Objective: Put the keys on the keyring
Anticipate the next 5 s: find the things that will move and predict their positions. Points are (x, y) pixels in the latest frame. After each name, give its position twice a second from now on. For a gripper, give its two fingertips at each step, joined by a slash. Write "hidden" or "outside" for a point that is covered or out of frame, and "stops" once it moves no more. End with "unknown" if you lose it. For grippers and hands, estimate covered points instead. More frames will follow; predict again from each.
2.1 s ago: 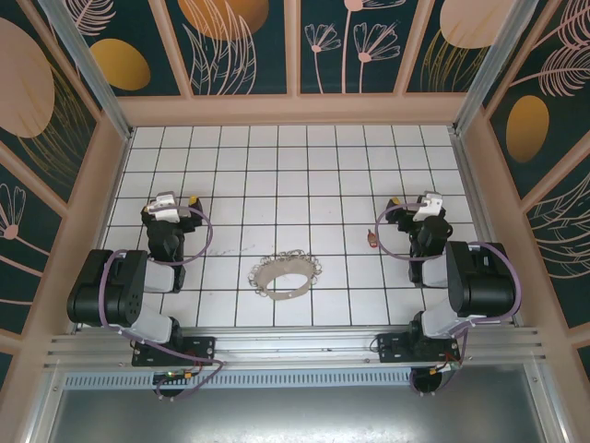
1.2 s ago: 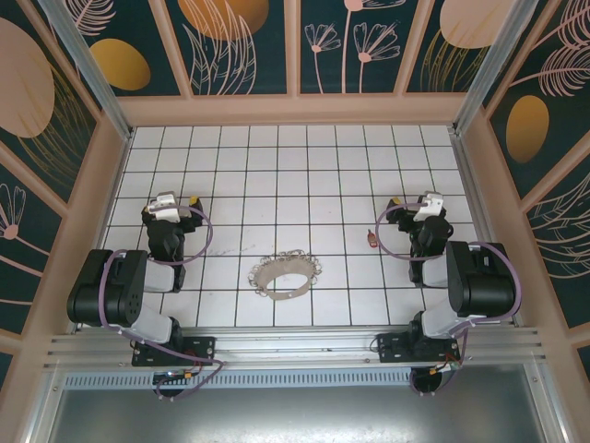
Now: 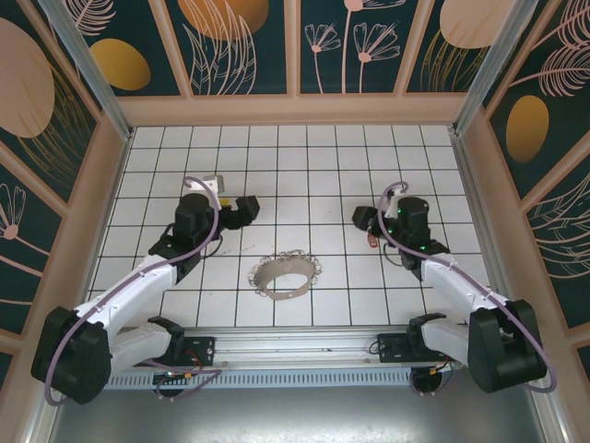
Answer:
large metal keyring plate with small rings: (285, 274) (282, 272) (279, 269) (277, 267) stops
robot's left gripper: (228, 200)/(254, 198) (267, 231)/(291, 228) (268, 231)/(291, 226) (266, 227)/(289, 222) (260, 228)/(285, 223) (264, 230)/(289, 226) stops
robot's right gripper: (357, 211)/(373, 216) (324, 260)/(333, 261) (315, 267)/(321, 267) (305, 238)/(307, 238) (310, 234)/(325, 235) (308, 260)/(318, 261) (303, 258)/(309, 258) stops

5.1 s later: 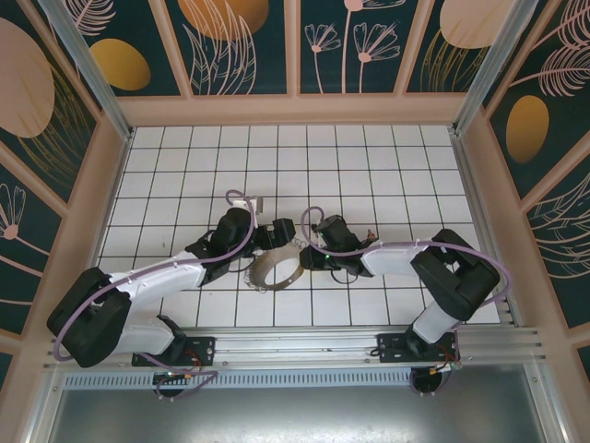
large metal keyring plate with small rings: (276, 266) (277, 262) (298, 210) (295, 195) (294, 201) (293, 203) (294, 203) (294, 203) (293, 211) (288, 229) (277, 241)
robot's left gripper: (268, 229)/(292, 225) (268, 227)/(293, 223) (272, 187)/(301, 189) (277, 169)/(291, 173) (299, 181)/(306, 185) (306, 181)/(312, 184) (309, 181)/(315, 184) (309, 181)/(313, 183) (306, 185)/(313, 190) (270, 175)/(291, 178) (267, 177)/(288, 179)
robot's right gripper: (302, 259)/(308, 259) (305, 256)/(305, 256) (311, 202)/(311, 202) (316, 179)/(316, 179) (313, 185)/(313, 185) (313, 187)/(313, 187) (313, 188)/(313, 188) (313, 188)/(313, 188) (312, 191)/(312, 191) (294, 220)/(294, 220) (296, 236)/(296, 236)

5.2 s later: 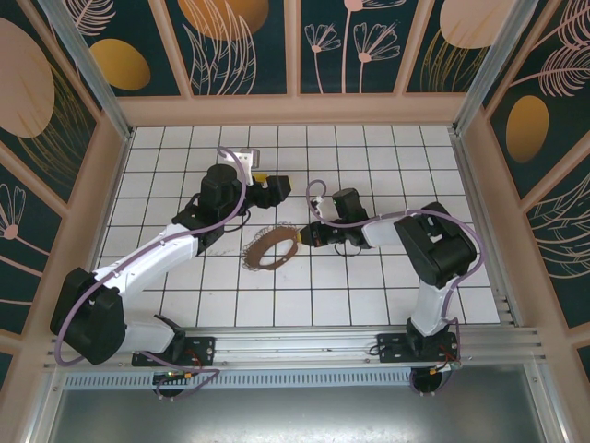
large metal keyring plate with small rings: (272, 247) (272, 249) (272, 249) (272, 249) (272, 249) (272, 249) (272, 249) (270, 249) (292, 229) (303, 191) (320, 172)
robot's left gripper: (267, 177)/(288, 178) (268, 177)/(289, 179) (268, 178)/(289, 179) (268, 178)/(289, 179) (268, 178)/(289, 179) (268, 178)/(289, 179) (268, 178)/(289, 179) (268, 178)/(289, 179) (269, 166)/(291, 168) (287, 151)/(302, 160) (300, 152)/(308, 160)
robot's right gripper: (298, 238)/(299, 237) (300, 233)/(308, 232) (298, 240)/(306, 237) (298, 243)/(305, 241) (297, 244)/(303, 242) (296, 240)/(300, 239) (296, 241)/(300, 240) (299, 240)/(299, 240) (304, 204)/(304, 204) (323, 163)/(323, 163) (323, 151)/(323, 151)

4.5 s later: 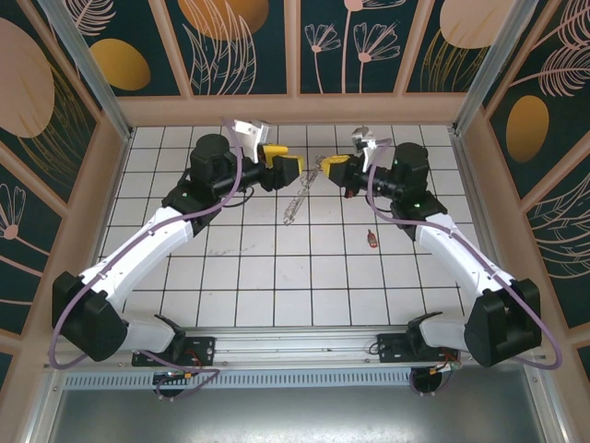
large metal keyring plate with small rings: (303, 191) (320, 172) (324, 186) (310, 193) (307, 187) (310, 186) (315, 190) (313, 186) (320, 195) stops
robot's left gripper: (287, 151)/(302, 159) (300, 152)/(308, 160) (306, 150)/(311, 157) (309, 153)/(312, 158) (310, 155)/(312, 158) (310, 156)/(310, 156) (311, 155)/(311, 155) (316, 163)/(316, 163) (319, 169)/(320, 169) stops
robot's right gripper: (323, 163)/(323, 163) (323, 151)/(323, 151) (322, 153)/(322, 153) (315, 156)/(315, 156) (315, 156)/(315, 156) (315, 156)/(317, 151) (337, 150)/(345, 144) (331, 165)/(335, 159) (328, 168)/(331, 164) (325, 169)/(327, 165) (323, 168)/(323, 168)

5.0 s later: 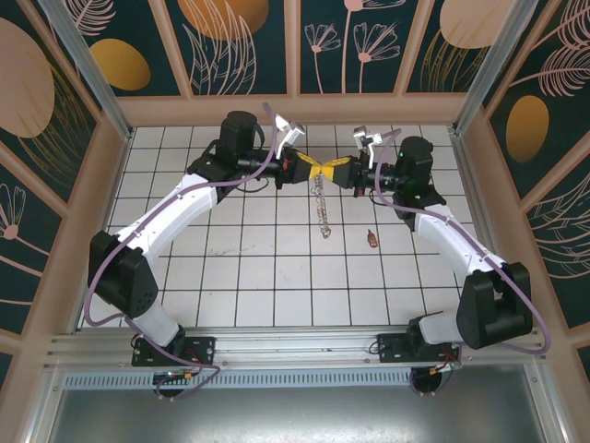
large metal keyring plate with small rings: (320, 199) (315, 188) (316, 184) (317, 181) (316, 181) (311, 181) (313, 185) (311, 199) (305, 203) (309, 205) (311, 199)
robot's left gripper: (319, 168)/(319, 169) (307, 153)/(313, 159) (306, 147)/(311, 154) (311, 148)/(314, 154) (312, 148)/(314, 153) (313, 152)/(314, 156) (315, 154)/(315, 154) (313, 165)/(313, 165) (310, 170)/(310, 170) stops
robot's right gripper: (323, 168)/(323, 168) (325, 162)/(325, 162) (331, 150)/(331, 150) (325, 151)/(325, 151) (321, 151)/(321, 151) (321, 151)/(321, 151) (320, 150)/(320, 150) (337, 151)/(342, 143) (330, 172)/(333, 165) (327, 176)/(329, 170) (331, 169)/(336, 163)

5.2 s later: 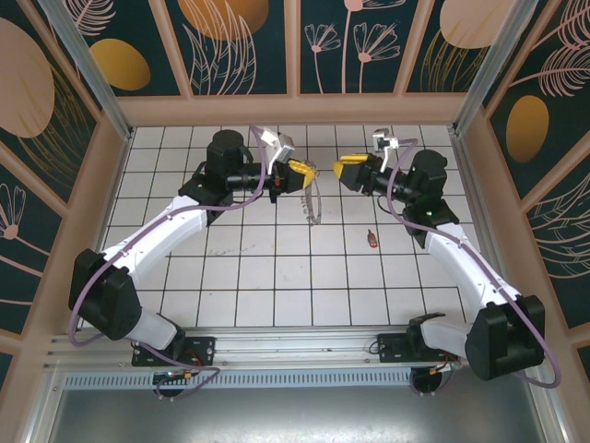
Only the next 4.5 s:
large metal keyring plate with small rings: (312, 194) (311, 195) (317, 203) (318, 204) (318, 203) (315, 203) stops
key with red tag: (372, 239) (372, 239) (372, 239) hidden hidden hidden hidden hidden (359, 239) (355, 232)
robot's right gripper: (335, 164)/(341, 159) (372, 186)/(383, 191) (375, 234)/(385, 240) (363, 236)/(369, 240) (362, 238)/(369, 242) (362, 242)/(368, 245) (362, 243)/(367, 245) (359, 242)/(364, 244) stops

